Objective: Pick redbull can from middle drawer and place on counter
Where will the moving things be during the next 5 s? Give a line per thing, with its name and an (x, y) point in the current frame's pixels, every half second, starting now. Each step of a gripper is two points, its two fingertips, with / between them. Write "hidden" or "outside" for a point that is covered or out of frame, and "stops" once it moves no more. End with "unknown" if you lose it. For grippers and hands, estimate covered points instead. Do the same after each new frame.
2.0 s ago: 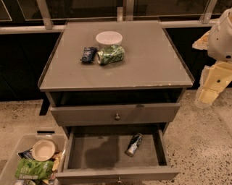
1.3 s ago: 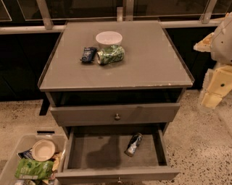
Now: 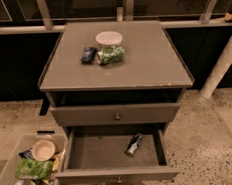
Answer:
robot gripper with yellow fingers: outside outside outside outside (185, 159)/(170, 184) (182, 156)/(167, 184) (177, 136)/(160, 183) (174, 124)/(156, 169) (171, 118)/(153, 164) (163, 103)/(145, 145) (160, 98)/(141, 139)

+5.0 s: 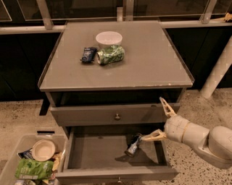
robot gripper with yellow fingers: (160, 98)/(141, 139) (155, 104)/(143, 146) (152, 108)/(146, 152) (154, 111)/(147, 153) (158, 118)/(149, 158) (157, 123)/(149, 159) (153, 123)/(146, 156) (153, 124)/(146, 157) (149, 126)/(144, 159) (148, 130)/(143, 162) (147, 130)/(141, 161)

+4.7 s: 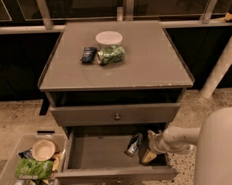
robot gripper with yellow fingers: (148, 130)/(143, 162) (147, 130)/(140, 161) (146, 131)/(136, 160) (143, 132)/(132, 160) (139, 131)/(128, 160) (139, 131)/(128, 159) (139, 131)/(129, 157) (140, 131)/(129, 156) (141, 131)/(130, 158) (144, 133)/(132, 163) (143, 130)/(131, 164)

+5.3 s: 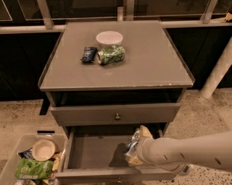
blue and silver Red Bull can: (134, 144) (126, 136) (117, 125) (114, 116) (115, 117) (122, 99) (123, 74) (119, 56) (119, 51) (140, 47) (162, 44)
robot gripper with yellow fingers: (142, 126)/(130, 162) (132, 117)/(123, 155) (124, 106)/(115, 146) (123, 95)/(112, 137) (125, 96)/(112, 139) (134, 79)/(115, 121) (139, 52)/(115, 97) (134, 36)/(110, 78) (134, 30)/(109, 73) (151, 34)/(131, 67) (167, 37)/(153, 61)

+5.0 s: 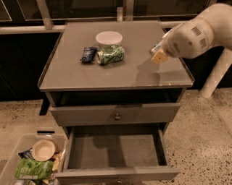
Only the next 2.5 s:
blue and silver Red Bull can: (162, 44) (168, 51) (169, 54) stops
robot gripper with yellow fingers: (167, 37)/(153, 61) (172, 46)/(161, 66) (172, 49)/(163, 68) stops

